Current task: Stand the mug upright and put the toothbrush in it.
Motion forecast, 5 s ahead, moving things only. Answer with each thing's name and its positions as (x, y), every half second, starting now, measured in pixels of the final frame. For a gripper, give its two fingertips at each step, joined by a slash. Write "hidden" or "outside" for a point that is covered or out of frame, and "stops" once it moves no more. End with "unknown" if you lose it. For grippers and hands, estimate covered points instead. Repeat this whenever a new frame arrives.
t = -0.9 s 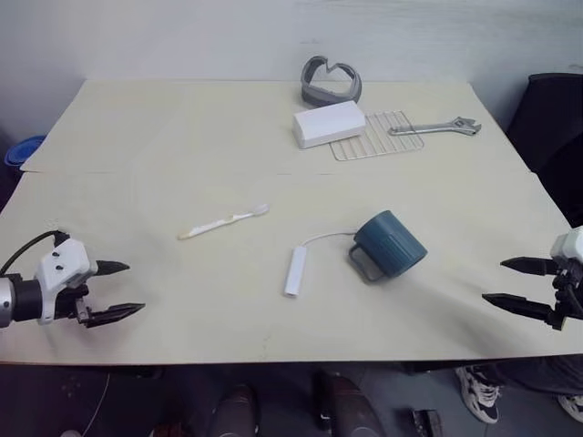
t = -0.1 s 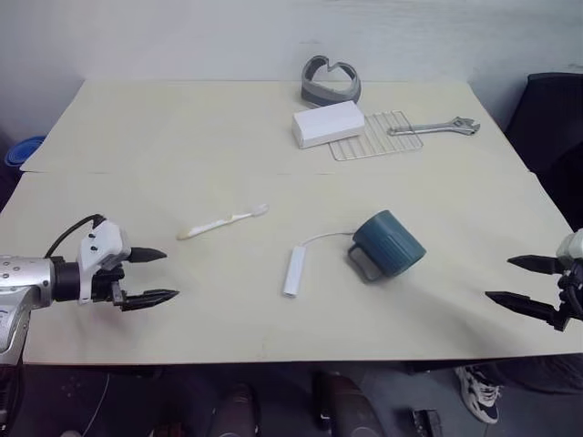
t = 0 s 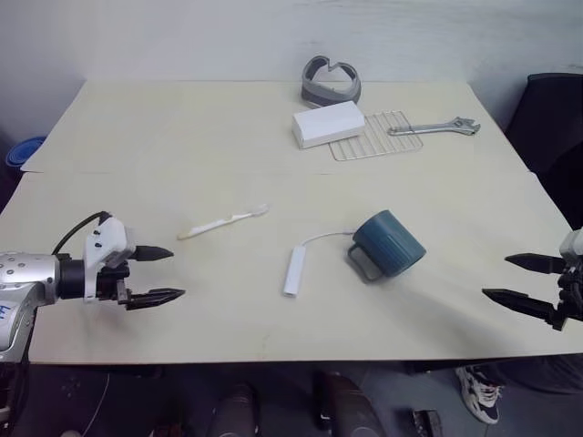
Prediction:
white USB adapter with cable: (299, 266) (299, 266) (299, 266) (299, 266) (299, 266) (291, 268) (183, 272) (143, 273) (103, 275) (95, 275) (95, 275)
left gripper: (174, 254)/(186, 291) (232, 237)/(235, 280) (288, 208)/(298, 242) (319, 215)/(326, 245) (328, 232)/(331, 243) (310, 233)/(312, 239) (162, 242)/(164, 247) (115, 208)/(131, 219) (67, 173)/(98, 191) (138, 180)/(154, 213) (196, 210)/(199, 248)
right gripper: (504, 259)/(481, 290) (419, 281)/(401, 323) (430, 281)/(407, 324) (448, 273)/(418, 315) (450, 270)/(419, 311) (437, 267)/(408, 308) (419, 259)/(395, 301) (403, 257)/(383, 301) (388, 255)/(370, 300) (372, 258)/(355, 292) (369, 250)/(354, 271)

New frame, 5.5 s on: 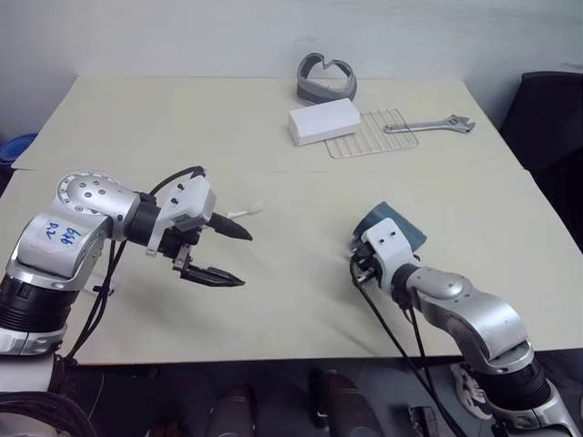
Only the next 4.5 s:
teal mug: (388, 238) (342, 230) (286, 223) (306, 221) (335, 222) stops
white and yellow toothbrush: (224, 221) (224, 221) (224, 221) (224, 221) (224, 221) (224, 221) (224, 221) (234, 218) (309, 157) (369, 121)
left gripper: (253, 239)/(245, 283) (236, 226)/(235, 268) (217, 211)/(222, 251) (224, 208)/(228, 247) (229, 208)/(231, 245) (210, 205)/(216, 236) (218, 213)/(223, 233) (238, 212)/(242, 221) (312, 163)/(316, 168) (368, 137)/(373, 140)
right gripper: (366, 243)/(353, 249) (323, 238)/(310, 246) (269, 235)/(257, 244) (289, 241)/(270, 256) (339, 253)/(321, 281) (376, 256)/(365, 305) (386, 245)/(374, 296) (393, 240)/(376, 293) (413, 231)/(388, 278) (429, 222)/(399, 265)

